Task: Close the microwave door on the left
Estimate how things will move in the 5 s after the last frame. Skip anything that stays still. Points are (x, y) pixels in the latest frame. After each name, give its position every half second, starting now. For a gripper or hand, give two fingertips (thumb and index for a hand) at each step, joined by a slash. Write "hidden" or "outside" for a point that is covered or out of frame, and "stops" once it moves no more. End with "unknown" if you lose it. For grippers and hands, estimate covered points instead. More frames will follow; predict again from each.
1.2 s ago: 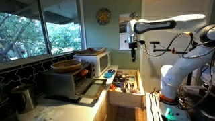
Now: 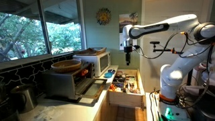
toaster oven glass door: (92, 89) (92, 89) (92, 89) (92, 89) (92, 89) (92, 89) (92, 89) (92, 89) (92, 87) (91, 84) (90, 81)
white VR controller: hidden hidden hidden (205, 70) (207, 69) (211, 69) (209, 71) (210, 72) (209, 67) (211, 67) (214, 68)
human hand: outside outside outside (201, 69)/(202, 73) (203, 68)/(205, 72) (207, 68)/(208, 72) (205, 69)/(206, 74) (206, 71)/(208, 76) (206, 67)/(208, 71) (208, 67)/(210, 71) (210, 66)/(212, 71)
gripper: (129, 63)/(128, 65) (119, 68)/(116, 68) (117, 71)/(114, 70) (116, 74)/(114, 72) (115, 77)/(113, 75) (113, 78)/(111, 76) (110, 80)/(108, 77) (108, 81)/(107, 77) (106, 80)/(105, 75) (105, 75)/(105, 69) (99, 70)/(100, 65)

